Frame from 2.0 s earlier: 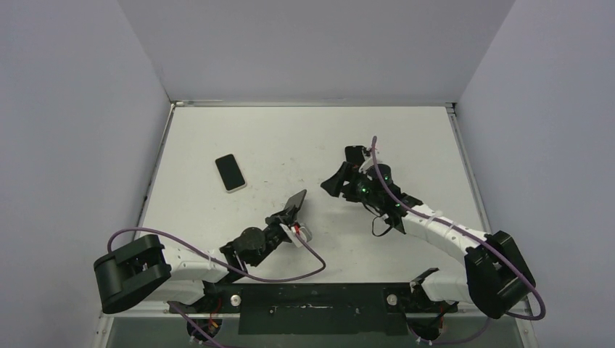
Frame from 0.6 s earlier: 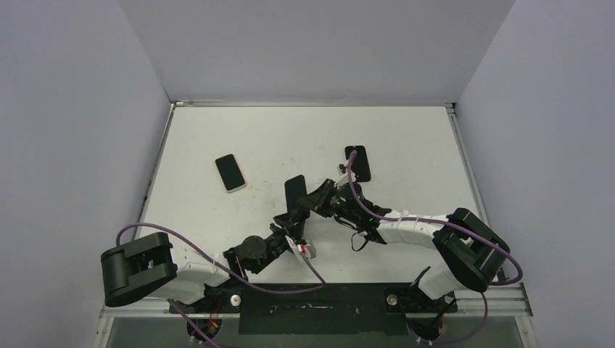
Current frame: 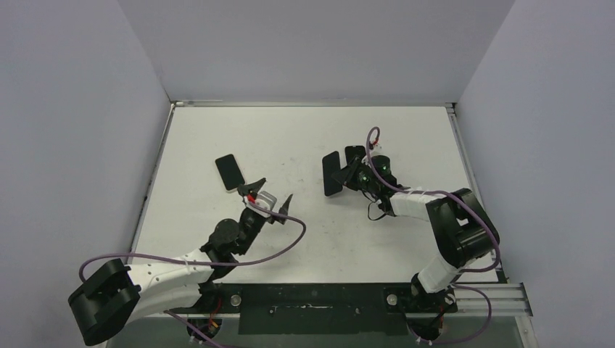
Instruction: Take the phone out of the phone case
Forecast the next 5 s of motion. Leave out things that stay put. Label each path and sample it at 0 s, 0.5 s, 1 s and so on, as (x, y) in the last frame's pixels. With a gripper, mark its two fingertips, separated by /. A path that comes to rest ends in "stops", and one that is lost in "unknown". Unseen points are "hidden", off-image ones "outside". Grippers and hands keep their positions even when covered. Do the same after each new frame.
robot's left gripper: (268, 179)/(291, 193) (259, 181)/(285, 190) (255, 181)/(281, 189) (253, 181)/(279, 188) (253, 181)/(279, 188) (252, 181)/(278, 187) (251, 182)/(277, 188) (239, 182)/(264, 181) (226, 173)/(250, 162) (222, 170)/(246, 161) (218, 177)/(241, 169)
robot's right gripper: (332, 175)/(333, 176) (329, 171)/(330, 172) (324, 166)/(338, 170) (317, 178)/(338, 174) (318, 180)/(339, 176) (318, 175)/(336, 172) (320, 173)/(340, 170) (329, 166)/(355, 163) (371, 161)/(399, 163) (378, 172)/(405, 176) (382, 180)/(408, 185)

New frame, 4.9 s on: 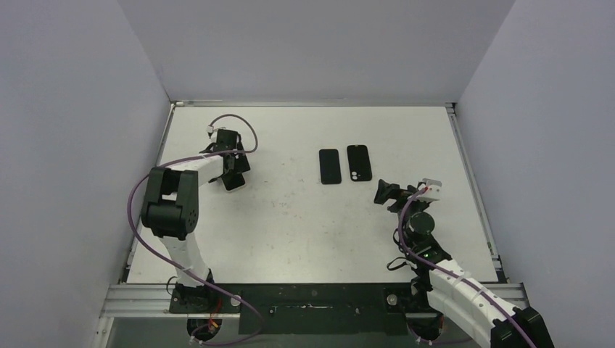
black phone with silver edge: (230, 172) (231, 173) (248, 184) (274, 195) (283, 200) (285, 198) (287, 196) (307, 187) (303, 186) (297, 187) (292, 186)
beige phone case: (231, 173) (231, 174) (249, 185) (275, 196) (284, 200) (286, 198) (288, 196) (307, 187) (303, 186) (297, 187) (292, 186)
robot's left gripper: (217, 177)/(241, 169) (223, 174)/(239, 168) (238, 185)/(253, 177) (271, 198)/(283, 190) (280, 205)/(289, 196) (282, 198)/(291, 190) (283, 197)/(293, 190) (276, 182)/(287, 182) (288, 183)/(294, 189) (296, 187)/(297, 189) (299, 189)/(299, 189)
robot's right gripper: (382, 180)/(408, 185) (380, 181)/(406, 186) (359, 184)/(384, 184) (310, 202)/(332, 194) (287, 208)/(308, 200) (285, 207)/(300, 202) (291, 204)/(293, 203) (313, 197)/(315, 196) (309, 192)/(309, 191) (303, 199)/(303, 198) (300, 199)/(301, 198)

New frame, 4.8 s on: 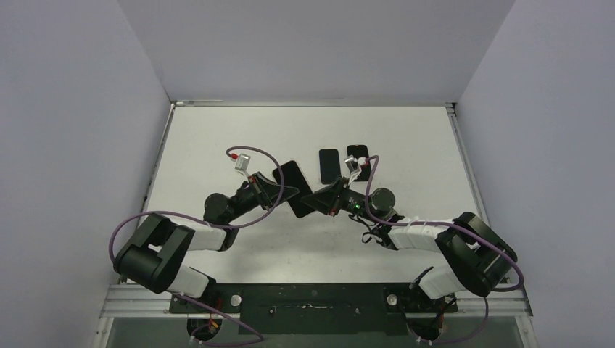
black phone with silver edge: (294, 189) (287, 180) (282, 175) (281, 177) (281, 178) (280, 177) (278, 179) (274, 181) (278, 181) stops
beige phone case: (294, 189) (287, 180) (282, 175) (281, 177) (281, 178) (280, 177) (278, 179) (274, 181) (278, 181) (281, 180) (283, 182)
robot's left gripper: (299, 189)/(299, 189) (293, 184)/(293, 184) (281, 174)/(281, 174) (283, 176)/(283, 176) (281, 178)/(281, 177) (284, 177)/(283, 177) (279, 178)/(279, 178) (276, 179)/(276, 179) (278, 182)/(278, 181) (283, 180)/(282, 180) (284, 181)/(284, 180)
robot's right gripper: (300, 199)/(301, 198) (300, 198)/(305, 191) (295, 204)/(299, 195) (291, 200)/(293, 196) (289, 202)/(290, 199) (290, 203)/(290, 203) (292, 213)/(297, 197) (281, 215)/(285, 197) (278, 211)/(281, 197) (282, 209)/(282, 205) (285, 210)/(286, 204)

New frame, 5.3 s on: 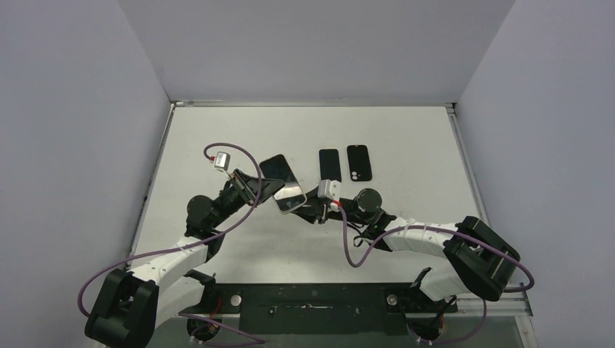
black phone with silver edge: (283, 184) (280, 179) (281, 181) (283, 187) (283, 191) (281, 193) (280, 199) (280, 200) (278, 196) (278, 192) (280, 188)
beige phone case: (283, 184) (280, 179) (281, 181) (283, 187) (283, 191) (281, 193) (280, 199) (280, 200) (278, 196) (278, 192) (280, 188)
robot's left gripper: (284, 181)/(284, 181) (282, 184)/(282, 184) (284, 184)/(285, 184) (284, 190)/(285, 191) (284, 193)/(285, 194) (282, 195)/(283, 196) (282, 196)/(282, 197) (283, 194)/(283, 195) (280, 192)/(281, 193) (278, 185)/(278, 185) (281, 182)/(280, 182)
robot's right gripper: (286, 206)/(287, 201) (305, 193)/(308, 186) (307, 215)/(312, 196) (296, 212)/(299, 195) (294, 211)/(294, 209) (292, 215)/(291, 212) (291, 219)/(290, 215) (295, 224)/(294, 220) (299, 224)/(302, 206) (291, 217)/(293, 204) (290, 216)/(292, 204)

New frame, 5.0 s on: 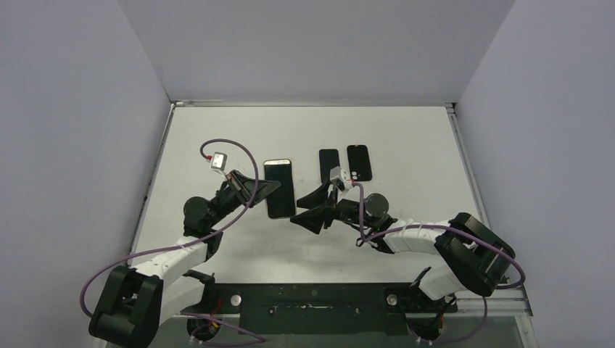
black phone with silver edge: (280, 188) (280, 187) (285, 187) (292, 191) (294, 187) (296, 181) (301, 183) stops
beige phone case: (280, 188) (280, 187) (285, 187) (293, 191) (295, 187) (297, 181) (302, 183) stops
robot's left gripper: (281, 182)/(280, 182) (280, 181)/(280, 181) (286, 182)/(286, 182) (295, 186)/(295, 186) (295, 184)/(295, 184) (296, 190)/(298, 189) (289, 188)/(299, 186) (294, 191)/(313, 197) (289, 196)/(307, 212) (291, 192)/(305, 207) (291, 192)/(304, 206)
robot's right gripper: (290, 216)/(292, 204) (295, 211)/(297, 204) (296, 211)/(297, 205) (298, 209)/(299, 204) (299, 208)/(300, 203) (302, 200)/(303, 199) stops

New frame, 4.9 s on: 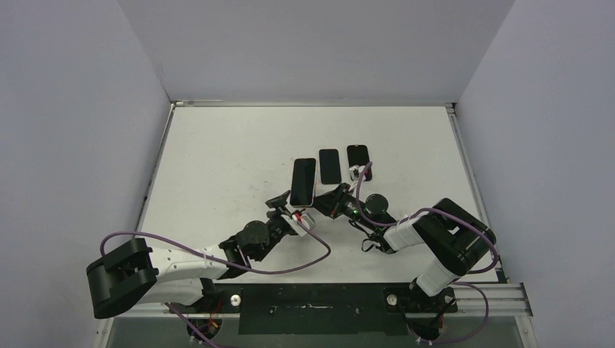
black phone with silver edge: (303, 183) (302, 185) (304, 185) (300, 183) (290, 177) (288, 183) (291, 187) stops
beige phone case: (304, 183) (303, 185) (306, 186) (307, 186) (327, 180) (361, 180) (365, 196) (367, 205) stops
robot's left gripper: (292, 192)/(304, 206) (293, 192)/(305, 206) (302, 198)/(305, 202) (296, 193)/(296, 193) (283, 187)/(283, 188) (280, 193)/(281, 193) (284, 198)/(284, 198) stops
robot's right gripper: (307, 200)/(307, 200) (306, 202)/(306, 202) (307, 202)/(307, 202) (313, 199)/(314, 199) (332, 193)/(333, 193) (368, 191)/(369, 191) (371, 211)/(372, 212) (373, 216)/(375, 217) (369, 210)/(389, 214) (357, 207)/(382, 204) (357, 212)/(382, 207)

